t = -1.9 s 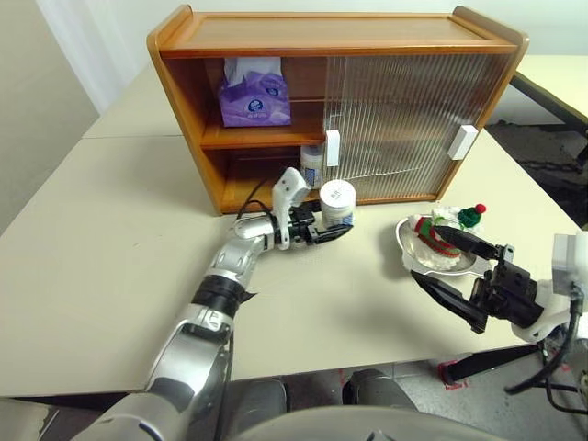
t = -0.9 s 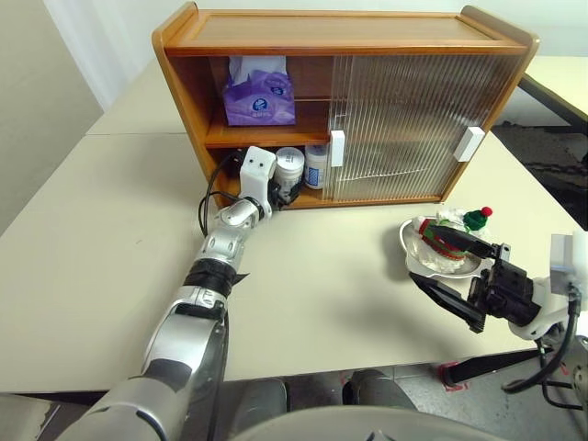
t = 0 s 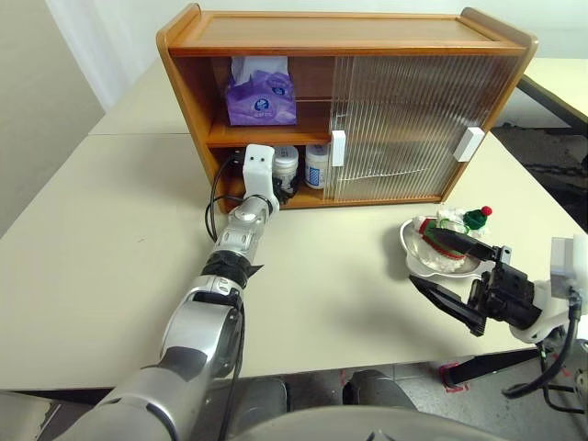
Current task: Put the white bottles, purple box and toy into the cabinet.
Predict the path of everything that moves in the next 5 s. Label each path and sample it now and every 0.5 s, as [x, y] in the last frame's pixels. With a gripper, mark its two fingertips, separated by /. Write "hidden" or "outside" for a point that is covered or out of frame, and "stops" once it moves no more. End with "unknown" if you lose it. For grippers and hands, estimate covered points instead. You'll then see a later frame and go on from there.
white bottle: [285, 168] [277, 168] [272, 168] [273, 168] [275, 168] [277, 168] [276, 168] [273, 168] stops
left gripper: [270, 173]/[300, 175] [263, 173]/[292, 175] [258, 172]/[288, 175] [252, 172]/[292, 177] [253, 177]/[295, 189] [256, 184]/[296, 204] [303, 175]/[331, 196] [336, 159]/[361, 174] [351, 149]/[372, 161] [340, 144]/[356, 155] [330, 142]/[344, 150]

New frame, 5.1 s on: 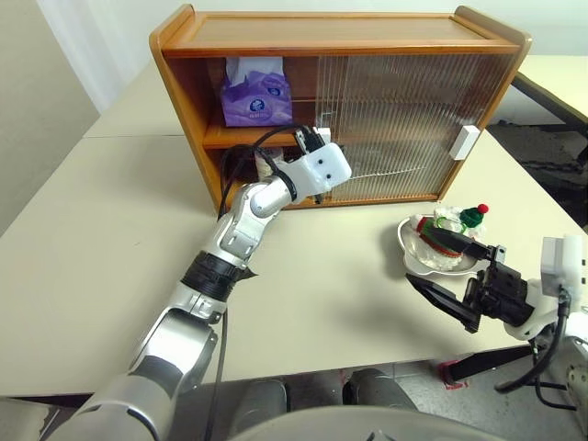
white bottle: [268, 169] [268, 169] [268, 169] [269, 169] [272, 169] [277, 169] [277, 169] [281, 168] stops
ribbed glass sliding door: [389, 128] [373, 128] [349, 128] [326, 128] [304, 128] [287, 128] stops
cracked ribbed glass sliding door: [409, 127] [405, 127] [405, 127] [407, 127] [410, 128] [416, 128] [417, 129] stops
white Christmas plush toy: [443, 237] [439, 235] [439, 235] [440, 236] [443, 237] [449, 239] [450, 240] [454, 242] stops
steel bowl: [439, 247] [436, 244] [436, 244] [437, 245] [440, 247] [444, 249] [446, 250] [449, 251] stops
left gripper: [328, 141]/[342, 150] [314, 139]/[327, 147] [291, 138]/[304, 146] [269, 137]/[284, 144] [248, 137]/[262, 143] [231, 137]/[245, 144] [223, 137]/[237, 143] [234, 138]/[251, 144] [277, 148]/[302, 180] [284, 163]/[308, 200] [292, 189]/[309, 229]
right gripper: [405, 274]/[425, 230] [405, 273]/[425, 230] [405, 274]/[425, 230] [406, 270]/[425, 226] [405, 266]/[424, 221] [404, 266]/[422, 219] [404, 264]/[421, 217] [404, 264]/[421, 218] [437, 232]/[460, 198] [483, 191]/[498, 178] [519, 165]/[525, 158]

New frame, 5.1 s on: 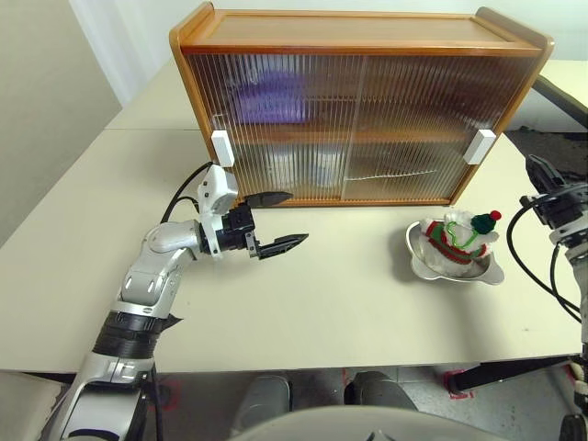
cracked ribbed glass sliding door: [422, 130] [422, 130] [423, 130] [422, 130] [406, 129] [388, 129] [377, 129] [377, 129] [370, 129] [355, 128] [336, 128]
left gripper: [294, 195]/[309, 235] [295, 197]/[310, 237] [295, 199]/[310, 239] [295, 201]/[310, 242] [298, 206]/[311, 248] [298, 206]/[311, 246] [298, 205]/[311, 246] [299, 200]/[313, 241] [298, 175]/[316, 218] [296, 173]/[313, 219] [288, 168]/[306, 211]
right gripper: [526, 160]/[530, 154] [513, 157]/[516, 151] [499, 156]/[502, 150] [486, 154]/[491, 148] [470, 153]/[474, 148] [453, 150]/[457, 145] [442, 149]/[446, 143] [444, 147]/[448, 141] [438, 139]/[442, 134] [422, 138]/[425, 133] [403, 136]/[406, 131]

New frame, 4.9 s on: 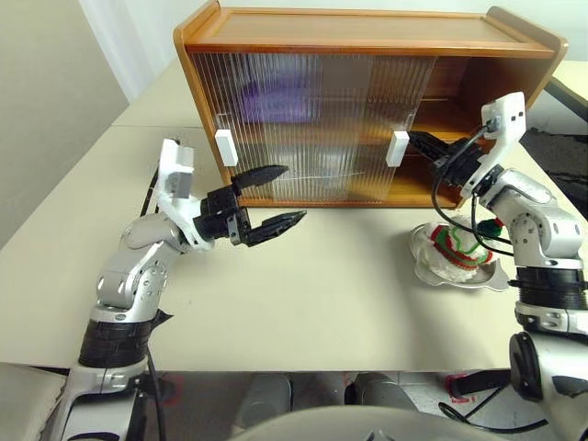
cracked ribbed glass sliding door: [339, 128] [322, 128] [312, 127] [304, 127] [314, 127] [310, 127] stops
white Christmas plush toy: [460, 247] [460, 247] [458, 246] [457, 245] [466, 251] [462, 249] [460, 248] [460, 248] [460, 248] [460, 245] [462, 227]
left gripper: [288, 168]/[307, 211] [286, 166]/[304, 209] [256, 169]/[274, 211] [254, 171]/[271, 213] [256, 171]/[274, 213] [259, 166]/[276, 208] [261, 164]/[277, 205] [265, 161]/[281, 203] [263, 164]/[278, 206] stops
right gripper: [406, 137]/[410, 131] [389, 132]/[391, 128] [379, 131]/[382, 127] [367, 130]/[370, 125] [397, 150]/[403, 140] [459, 203]/[472, 182] [493, 235]/[511, 208] [479, 222]/[500, 207] [473, 231]/[489, 221] [468, 225]/[480, 219] [476, 205]/[484, 200]

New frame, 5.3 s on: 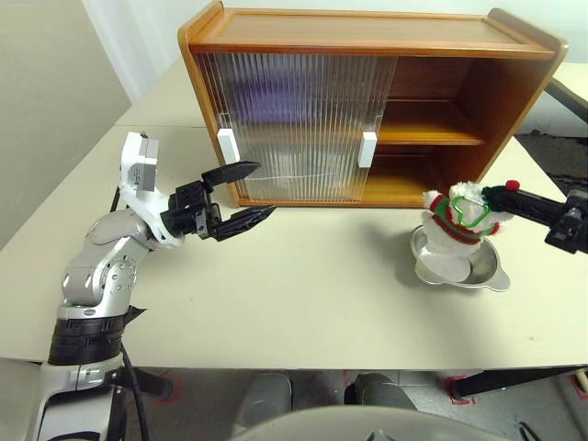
white Christmas plush toy: [462, 217] [461, 143] [451, 99] [425, 96] [420, 98] [418, 101] [416, 104] stops
right gripper: [481, 193]/[486, 188] [496, 119]/[502, 114] [488, 72]/[494, 66] [449, 78]/[456, 72] [445, 104]/[451, 97] [443, 107]/[458, 105] [443, 108]/[473, 107] [454, 156]/[482, 146] [496, 229]/[507, 223] [509, 263]/[513, 262] [488, 269]/[491, 268]

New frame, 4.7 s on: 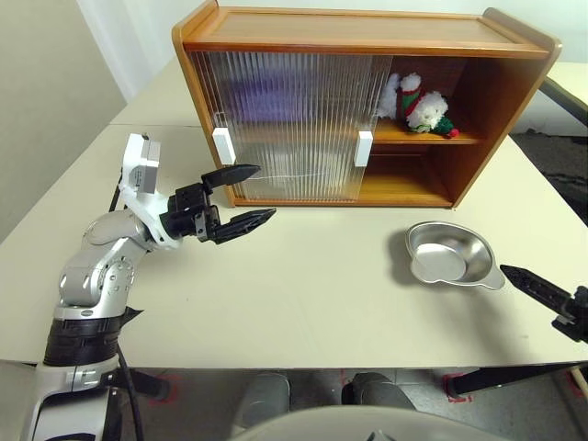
steel bowl: [452, 255] [452, 255] [452, 255] [450, 255] [448, 254] [444, 253] [441, 252] [444, 206] [436, 180] [419, 173] [409, 174]
right gripper: [500, 266]/[503, 266] [480, 270]/[483, 269] [497, 259]/[501, 258] [494, 272]/[498, 270] [487, 270]/[490, 268] [483, 268]/[486, 266] [479, 266]/[481, 265] [483, 220]/[486, 218] [468, 196]/[471, 193] [445, 186]/[449, 184] [431, 184]/[435, 181]

